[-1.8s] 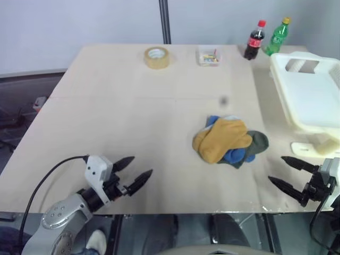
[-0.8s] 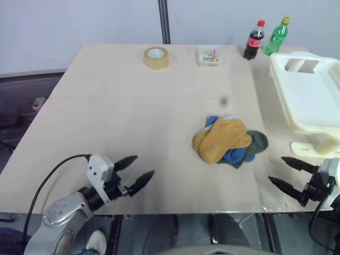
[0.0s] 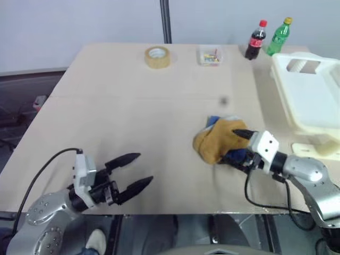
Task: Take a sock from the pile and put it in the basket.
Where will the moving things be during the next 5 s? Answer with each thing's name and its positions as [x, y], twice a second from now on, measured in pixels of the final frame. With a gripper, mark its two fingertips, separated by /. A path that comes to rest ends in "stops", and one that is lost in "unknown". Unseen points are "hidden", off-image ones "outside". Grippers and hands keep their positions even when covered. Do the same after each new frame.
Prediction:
mustard yellow sock: [222, 139] [222, 139] [206, 138] [191, 137] [169, 144] [164, 144] [166, 151] [167, 154] [169, 156] [157, 157] [144, 158]
left gripper: [141, 154]/[154, 176] [141, 156]/[152, 183] [140, 155]/[152, 182] [139, 154]/[151, 182] [133, 155]/[148, 182] [134, 152]/[149, 178] [136, 153]/[149, 179] [137, 153]/[150, 179] [138, 152]/[150, 179] [136, 152]/[149, 178] [134, 151]/[147, 177]
right gripper: [232, 131]/[221, 158] [215, 137]/[208, 163] [195, 138]/[191, 153] [176, 140]/[174, 144] [171, 128]/[166, 139] [183, 128]/[177, 138] [187, 146]/[184, 151] [187, 152]/[180, 162] [185, 153]/[173, 172] [175, 150]/[162, 170] [165, 149]/[154, 169]

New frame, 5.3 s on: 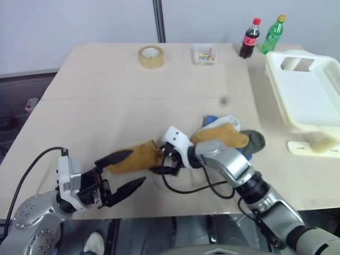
mustard yellow sock: [136, 158] [135, 158] [135, 158] [148, 161] stops
mustard yellow sock: [220, 138] [220, 138] [220, 138] [220, 138] [220, 138] [220, 138] [217, 136] [212, 135] [187, 128] [158, 127] [153, 126]
left gripper: [133, 151]/[146, 177] [132, 148]/[145, 174] [132, 150]/[145, 175] [132, 150]/[144, 176] [130, 152]/[141, 177] [125, 155]/[137, 182] [121, 158]/[132, 184] [118, 160]/[129, 186] [115, 159]/[127, 185] [111, 158]/[125, 183] [125, 134]/[140, 151]
right gripper: [160, 148]/[149, 169] [175, 143]/[160, 161] [158, 154]/[155, 157] [174, 157]/[171, 159] [191, 151]/[182, 161] [208, 132]/[204, 149] [200, 135]/[197, 145] [196, 134]/[195, 138] [172, 123]/[171, 127] [145, 117]/[142, 121] [173, 106]/[165, 118]

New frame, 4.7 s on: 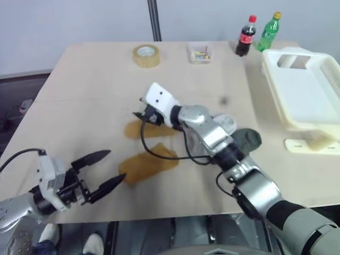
mustard yellow sock: [152, 126] [153, 126] [155, 125] [156, 125] [156, 125] [156, 132] [153, 152] [148, 158] [143, 160] [149, 161] [149, 159]
left gripper: [111, 151]/[126, 173] [134, 122]/[150, 137] [128, 125]/[144, 137] [130, 128]/[141, 136] [132, 131]/[138, 135] [131, 143]/[136, 145] [129, 171]/[135, 173] [117, 167]/[121, 171] [111, 170]/[116, 174] [123, 176]/[127, 180] [116, 158]/[134, 173]
right gripper: [140, 99]/[132, 113] [195, 112]/[186, 122] [191, 119]/[182, 128] [186, 121]/[180, 127] [182, 122]/[178, 126] [180, 127]/[178, 130] [182, 137]/[179, 140] [179, 152]/[176, 156] [173, 152]/[169, 155] [181, 138]/[173, 152] [155, 140]/[150, 157]

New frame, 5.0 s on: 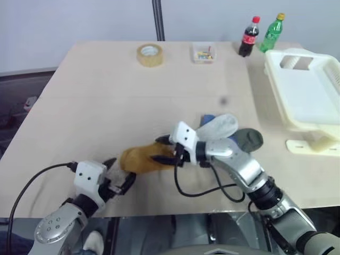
mustard yellow sock: [149, 159] [149, 157] [148, 156] [147, 156] [147, 156] [148, 156] [149, 157] [149, 157] [149, 157] [153, 156] [155, 156]
left gripper: [116, 158]/[134, 173] [117, 152]/[137, 166] [108, 153]/[129, 167] [98, 152]/[120, 165] [95, 151]/[117, 163] [112, 150]/[125, 161] [126, 152]/[131, 161] [139, 154]/[138, 161] [148, 151]/[141, 163] [143, 146]/[141, 161] [138, 144]/[141, 159]
right gripper: [155, 140]/[150, 157] [161, 143]/[155, 160] [162, 142]/[156, 159] [163, 142]/[157, 158] [162, 142]/[156, 158] [162, 142]/[156, 158] [162, 143]/[156, 159] [162, 144]/[156, 159] [162, 144]/[156, 160] [161, 144]/[155, 160] [163, 139]/[156, 154]

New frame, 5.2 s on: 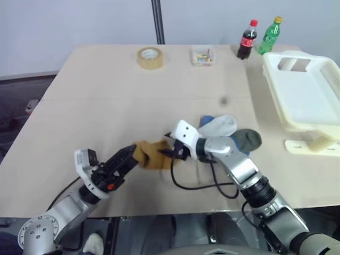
mustard yellow sock: [156, 156] [157, 156] [159, 156] [161, 157] [162, 158] [162, 158] [159, 161] [159, 159] [161, 159] [167, 159] [193, 150]
mustard yellow sock: [155, 155] [157, 155] [158, 155] [161, 156] [162, 157] [162, 157] [159, 160] [159, 159] [161, 159] [167, 158] [193, 150]
left gripper: [137, 145]/[140, 159] [142, 143]/[143, 157] [148, 142]/[148, 154] [162, 147]/[160, 154] [159, 152]/[157, 158] [157, 154]/[154, 159] [156, 155]/[152, 161] [157, 156]/[152, 161] [157, 157]/[152, 162] [151, 156]/[158, 170] [158, 150]/[166, 174]
right gripper: [164, 135]/[157, 150] [168, 126]/[161, 141] [177, 121]/[169, 135] [165, 124]/[156, 138] [166, 135]/[159, 149] [175, 140]/[166, 152] [170, 149]/[160, 160] [171, 146]/[160, 157] [167, 152]/[162, 157] [173, 154]/[169, 157] [198, 145]/[195, 148]

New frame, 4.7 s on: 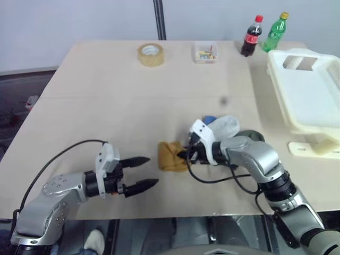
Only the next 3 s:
mustard yellow sock: [173, 157] [205, 146] [248, 126] [285, 105] [304, 102] [312, 107] [312, 107]
mustard yellow sock: [173, 156] [205, 145] [248, 125] [285, 105] [304, 101] [312, 107] [312, 107]
left gripper: [150, 159]/[159, 180] [163, 144]/[171, 170] [173, 135]/[182, 162] [180, 128]/[189, 155] [182, 120]/[191, 147] [183, 115]/[192, 140] [182, 113]/[192, 138]
right gripper: [180, 152]/[176, 155] [210, 141]/[207, 143] [251, 120]/[248, 123] [289, 101]/[286, 103] [307, 99]/[304, 101] [317, 101]/[311, 104] [330, 83]/[311, 92]

